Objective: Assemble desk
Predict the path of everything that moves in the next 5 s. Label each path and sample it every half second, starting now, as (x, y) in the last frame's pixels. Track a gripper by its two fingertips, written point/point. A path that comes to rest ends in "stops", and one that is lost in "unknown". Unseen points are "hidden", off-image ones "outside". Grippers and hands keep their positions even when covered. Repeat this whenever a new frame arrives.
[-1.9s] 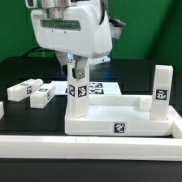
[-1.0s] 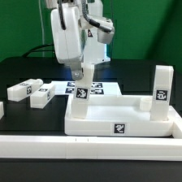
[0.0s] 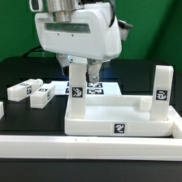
gripper: (69, 75)/(90, 81) (65, 77)/(96, 79) (62, 81)/(97, 80) (68, 81)/(90, 80) (68, 80)/(84, 81) (68, 80)/(80, 82) (73, 80)/(77, 83) (77, 80)/(76, 83) (73, 79)/(82, 86) (71, 81)/(95, 84) (67, 82)/(100, 83)

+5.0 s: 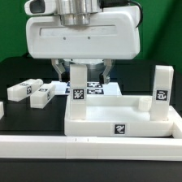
gripper: (67, 82)/(100, 83) (63, 83)/(98, 82) (64, 84)/(93, 81) (69, 83)/(85, 82) (67, 82)/(83, 82) (68, 82)/(80, 83) (71, 81)/(79, 84) (66, 81)/(88, 85) (63, 82)/(96, 83) (62, 84)/(97, 82) (64, 84)/(94, 81)

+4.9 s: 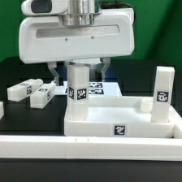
white desk leg: (78, 92) (78, 92) (77, 93) (73, 93) (69, 92) (65, 92) stops
white desk leg: (163, 94) (163, 94) (162, 95) (159, 97) (155, 100) (151, 103) stops
white desk top: (118, 116) (118, 116) (118, 117) (116, 118) (113, 118) (110, 119) stops
gripper: (62, 85)/(96, 81) (70, 84)/(85, 82) (69, 83)/(85, 83) (62, 82)/(77, 83) (51, 81)/(77, 84) (63, 66)/(89, 69) (69, 65)/(95, 67) (74, 70)/(95, 73) (81, 71)/(98, 76) (87, 72)/(96, 78) (102, 81)/(96, 91)

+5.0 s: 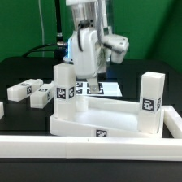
white desk leg: (65, 92) (64, 91) (63, 92) (61, 95) (60, 96) (55, 97) (64, 100) (82, 101) (103, 101) (133, 99) (149, 95)
white desk leg: (151, 103) (149, 103) (149, 103) (151, 104) (150, 104) (146, 103) (151, 98) (148, 90) (145, 84) (146, 80) (139, 77)
white desk top: (110, 119) (110, 119) (109, 119) (107, 122) (106, 122) (101, 122) (104, 121) (102, 118) (104, 115) (114, 114) (117, 112)
gripper: (102, 81)/(96, 91) (112, 98)/(104, 110) (113, 99)/(106, 111) (111, 104)/(110, 106) (111, 104)/(110, 106) (98, 103)/(98, 105) (96, 104)/(96, 105) (83, 102)/(85, 103) (77, 103)/(79, 104) (81, 104)/(83, 104) (89, 106)/(91, 106)

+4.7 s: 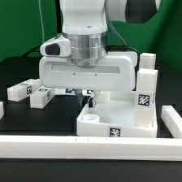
white desk leg: (146, 98) (150, 94) (154, 89) (151, 85) (142, 82) (132, 79) (130, 80) (140, 83) (148, 86) (154, 88) (154, 88)
white desk leg: (146, 78) (134, 76) (122, 74) (105, 73) (84, 74) (66, 75) (62, 78) (70, 82) (75, 84) (79, 87) (79, 87)
white desk top: (118, 113) (116, 111) (114, 108) (109, 107) (102, 107) (95, 108) (96, 110) (107, 115) (114, 119) (119, 122) (119, 122)
gripper: (85, 106)/(88, 106) (88, 106)/(90, 106) (85, 107)/(88, 107) (84, 113)/(86, 112) (80, 113)/(81, 112) (95, 117)/(95, 116) (94, 118)/(95, 116) (113, 129)/(113, 127) (123, 136)/(123, 134) (118, 129)/(116, 116) (96, 107)/(97, 92)

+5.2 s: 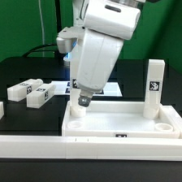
white desk leg: (154, 88) (154, 88) (148, 88) (146, 88) stops
white desk leg: (79, 87) (78, 87) (73, 85) stops
white desk top: (119, 122) (119, 122) (110, 120) (107, 120) stops
gripper: (87, 103)/(89, 88) (82, 104)/(87, 90) (57, 101)/(80, 94) (49, 97)/(80, 95) (15, 90)/(50, 88) (4, 90)/(38, 88) outside/(31, 91) outside/(22, 93) (1, 92)/(27, 95) (12, 88)/(36, 91) (16, 86)/(39, 89)

